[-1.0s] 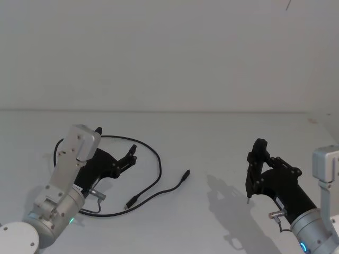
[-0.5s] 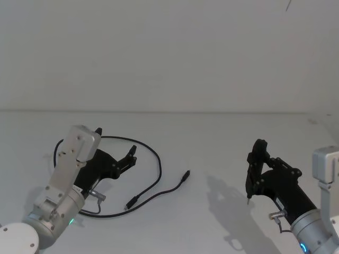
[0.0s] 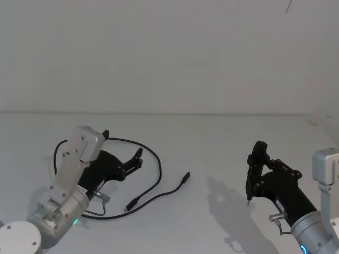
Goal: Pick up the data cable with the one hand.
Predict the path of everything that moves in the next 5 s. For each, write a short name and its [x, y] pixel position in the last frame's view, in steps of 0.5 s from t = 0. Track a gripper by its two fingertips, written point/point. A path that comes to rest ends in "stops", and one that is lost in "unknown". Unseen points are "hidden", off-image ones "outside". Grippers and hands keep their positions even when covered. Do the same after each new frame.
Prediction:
black data cable: [119, 178] [119, 178] [119, 178] [119, 178] [119, 178] [119, 178] [118, 177] [119, 176] [122, 175] [124, 175] [126, 176]
black electric screwdriver: [255, 167] [255, 167] [255, 167] [255, 167] [255, 167] [255, 167] [255, 167] [255, 167] [255, 167] [250, 163] [241, 155]
robot's left gripper: [109, 130]/[142, 149] [130, 147]/[159, 166] [139, 166]/[166, 185] [146, 172]/[169, 193] [149, 178]/[171, 200] [150, 188]/[168, 206] [155, 188]/[162, 195] [162, 198]/[163, 200] [167, 195]/[168, 196] stops
robot's right gripper: [252, 155]/[262, 152] [251, 155]/[262, 152] [251, 155]/[262, 152] [251, 155]/[262, 152] [251, 155]/[262, 152] [251, 155]/[262, 152] [251, 155]/[262, 152] [251, 155]/[262, 152] [251, 155]/[262, 152] [251, 155]/[262, 152] [248, 143]/[258, 140]

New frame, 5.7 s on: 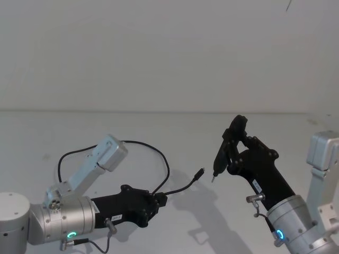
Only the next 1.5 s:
black electric screwdriver: [229, 145] [222, 143] [219, 141] [220, 139]
robot's right gripper: [228, 130]/[238, 129] [220, 127]/[230, 126] [217, 126]/[227, 125] [220, 124]/[229, 122]

